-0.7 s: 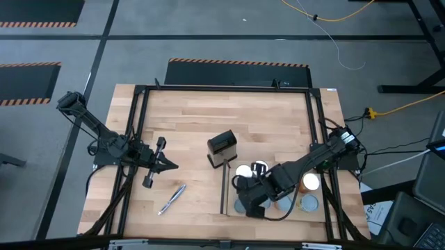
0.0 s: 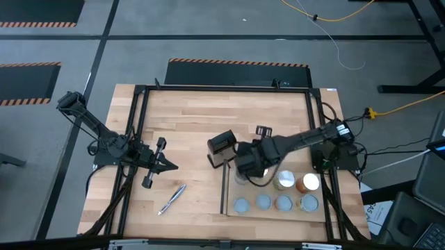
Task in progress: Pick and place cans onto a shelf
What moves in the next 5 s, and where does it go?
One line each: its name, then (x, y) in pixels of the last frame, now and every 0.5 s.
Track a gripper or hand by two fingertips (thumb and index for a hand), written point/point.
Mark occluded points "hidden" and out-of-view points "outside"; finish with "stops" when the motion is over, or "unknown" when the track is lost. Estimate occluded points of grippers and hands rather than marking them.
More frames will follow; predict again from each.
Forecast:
silver-topped can with pale label: (259, 169) hidden hidden hidden hidden (259, 181) stops
robot's left gripper: (178, 168)/(178, 168) (178, 169)/(178, 169) (178, 169)/(178, 169) (178, 169)/(178, 169) (181, 156)/(181, 156) (177, 134)/(177, 134) stops
robot's right gripper: (255, 150)/(256, 147) (259, 153)/(260, 151) (261, 164)/(261, 162) (262, 168)/(262, 166) (259, 160)/(260, 157) (270, 138)/(270, 135) (277, 132)/(278, 130) (290, 130)/(290, 127) (304, 129)/(304, 126) (296, 142)/(296, 139) (289, 148)/(289, 146)

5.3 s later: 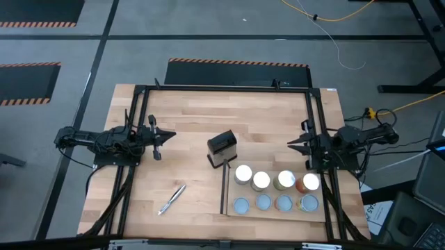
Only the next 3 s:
passerby's hand: outside outside outside outside outside (90, 96)/(86, 103) (114, 42)/(111, 50)
robot's right gripper: (288, 146)/(288, 143) (281, 143)/(281, 140) (278, 144)/(278, 142) stops

